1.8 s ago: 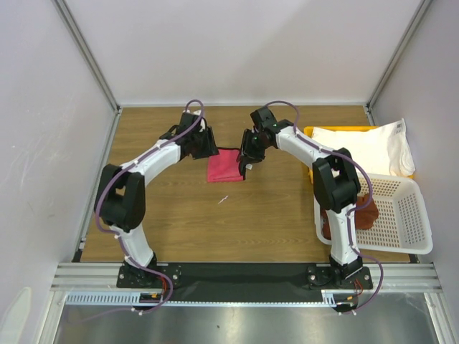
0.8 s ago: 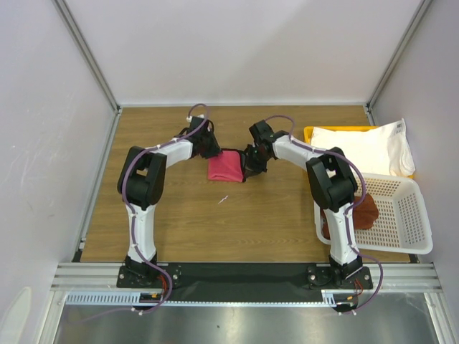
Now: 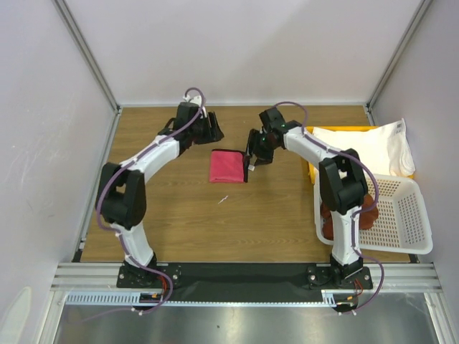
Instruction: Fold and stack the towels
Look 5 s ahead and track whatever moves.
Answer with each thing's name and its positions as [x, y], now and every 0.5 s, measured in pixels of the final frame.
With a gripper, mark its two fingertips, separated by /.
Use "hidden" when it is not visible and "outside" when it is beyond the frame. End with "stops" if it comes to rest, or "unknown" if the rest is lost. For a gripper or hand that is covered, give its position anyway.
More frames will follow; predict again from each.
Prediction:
pink towel with black trim: [229, 166] [229, 166] [229, 166] [228, 166] [231, 167] [248, 161] [277, 150] [319, 148] [339, 141] [334, 142] [346, 144]
robot's left gripper: [211, 138]/[223, 136] [201, 164]/[216, 161] [205, 171]/[217, 168] [208, 174]/[216, 171] [207, 175]/[215, 172] [185, 163]/[194, 159] [184, 164]/[194, 160] [185, 164]/[195, 160] [184, 164]/[194, 161] [181, 165]/[190, 162] [180, 157]/[190, 154]
robot's right gripper: [243, 161]/[255, 164] [241, 157]/[257, 162] [239, 166]/[253, 170] [239, 168]/[249, 170] [244, 170]/[244, 170] [256, 158]/[256, 158] [281, 145]/[281, 145] [330, 142]/[330, 142] [352, 133]/[352, 133] [344, 136]/[344, 136] [358, 136]/[358, 136]

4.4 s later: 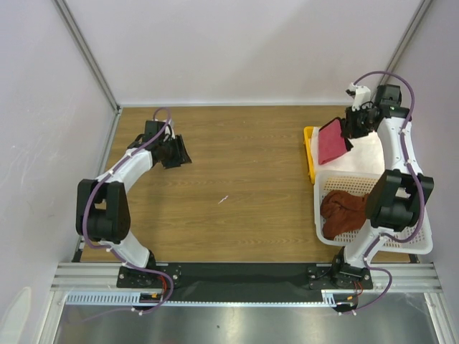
pink towel with black trim: [333, 142] [345, 144] [336, 142] [329, 146] [322, 144] [323, 146] [331, 151] [336, 155] stops
robot's left gripper: [181, 164]/[191, 161] [180, 158]/[190, 155] [180, 153]/[191, 148] [179, 154]/[189, 150] [179, 155]/[189, 151] [179, 158]/[189, 154] [178, 159]/[188, 155] [177, 158]/[189, 154] [173, 137]/[195, 132] [167, 141]/[191, 137] [175, 156]/[197, 152]
robot's right gripper: [343, 134]/[343, 134] [358, 135]/[358, 135] [341, 133]/[341, 133] [337, 143]/[337, 143] [330, 131]/[330, 131] [339, 140]/[339, 140] [345, 146]/[345, 146] [344, 141]/[363, 140] [354, 105]/[383, 105] [368, 128]/[395, 142] [352, 173]/[373, 192]

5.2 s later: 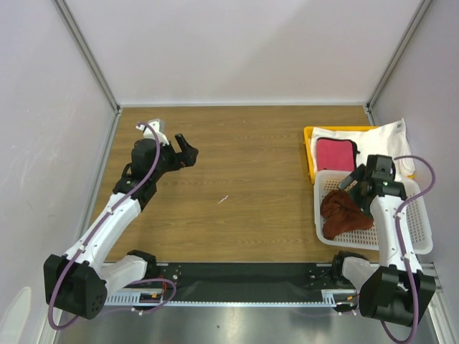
brown towel: [347, 214] [347, 213] [347, 205] [348, 163] [277, 118] [242, 141] [226, 169] [222, 176] [222, 176] [222, 176] [220, 178]
robot's left gripper: [176, 154]/[197, 150] [173, 158]/[194, 153] [173, 161]/[195, 155] [175, 153]/[197, 147] [173, 139]/[196, 134] [157, 146]/[177, 136] [162, 158]/[182, 148] [186, 151]/[203, 145] [194, 173]/[207, 167] [200, 170]/[203, 168] [189, 168]/[189, 168]
robot's right gripper: [343, 190]/[362, 210] [333, 200]/[347, 217] [343, 202]/[343, 202] [369, 139]/[369, 139] [280, 101]/[280, 101] [216, 127]/[216, 127] [227, 184]/[239, 177] [262, 146]/[281, 147] [270, 146]/[289, 150] [274, 143]/[294, 146] [253, 152]/[271, 153]

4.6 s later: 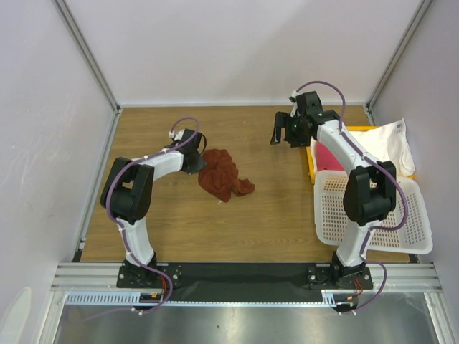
brown towel: [222, 176] [219, 179] [217, 183] [216, 184] [221, 183] [235, 180] [245, 178] [247, 178] [247, 178] [247, 178] [239, 172]
robot's left gripper: [200, 169]/[200, 169] [186, 164]/[186, 164] [184, 180]/[184, 180] [185, 182]/[185, 182] [183, 184]/[183, 184] [193, 170]/[193, 170] [193, 178]/[202, 175] [202, 159]/[215, 158] [208, 162]/[219, 164] [208, 168]/[217, 168] [210, 162]/[210, 162]
robot's right gripper: [271, 143]/[290, 145] [249, 157]/[267, 158] [236, 166]/[252, 166] [235, 177]/[248, 176] [251, 179]/[251, 179] [279, 170]/[279, 170] [283, 171]/[288, 172] [275, 154]/[288, 155] [280, 154]/[294, 156] [280, 155]/[294, 157] [276, 159]/[290, 161]

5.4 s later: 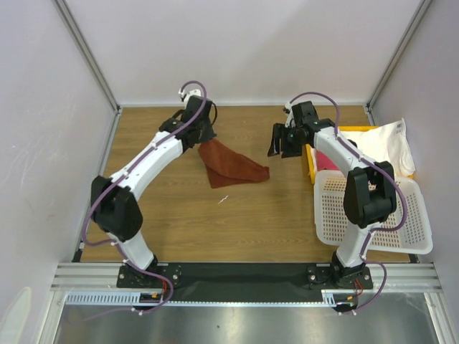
brown towel: [229, 166] [204, 139] [231, 144] [243, 169] [235, 190] [228, 193] [227, 194] [225, 194] [224, 188] [220, 166] [221, 144]
robot's left gripper: [209, 134]/[209, 134] [206, 112]/[206, 112] [233, 108]/[233, 108] [233, 154]/[233, 154] [196, 198]/[196, 198] [185, 211]/[185, 211] [186, 209]/[186, 209] [184, 206]/[184, 206] [178, 204]/[178, 204] [181, 162]/[181, 162] [180, 126]/[180, 126]
robot's right gripper: [269, 155]/[282, 156] [268, 145]/[281, 147] [276, 143]/[290, 146] [290, 145]/[304, 150] [260, 162]/[274, 161] [225, 163]/[235, 157] [202, 171]/[211, 163] [203, 170]/[210, 163] [210, 164]/[210, 164] [240, 128]/[240, 128] [258, 97]/[258, 97]

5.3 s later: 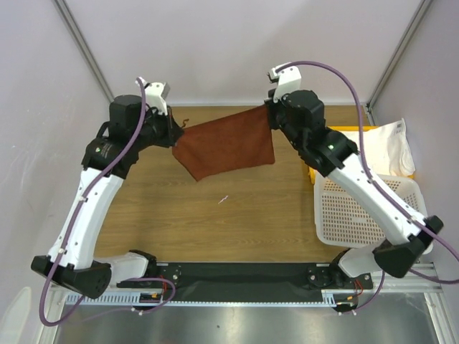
brown towel: [227, 144] [232, 173] [239, 179] [242, 168] [247, 164] stops
robot's left gripper: [182, 130]/[182, 130] [197, 158]/[197, 158] [207, 151]/[207, 151] [194, 136]/[210, 135] [195, 139]/[210, 137] [197, 158]/[213, 154] [205, 186]/[220, 180] [210, 195]/[221, 190] [211, 192]/[219, 188] [215, 189]/[215, 189] [214, 189]/[214, 189]
robot's right gripper: [270, 103]/[270, 103] [278, 144]/[278, 144] [274, 146]/[274, 146] [279, 132]/[279, 132] [276, 129]/[283, 128] [269, 130]/[286, 130] [275, 157]/[291, 160] [278, 163]/[292, 166] [280, 169]/[292, 173] [282, 174]/[293, 178] [285, 185]/[293, 188]

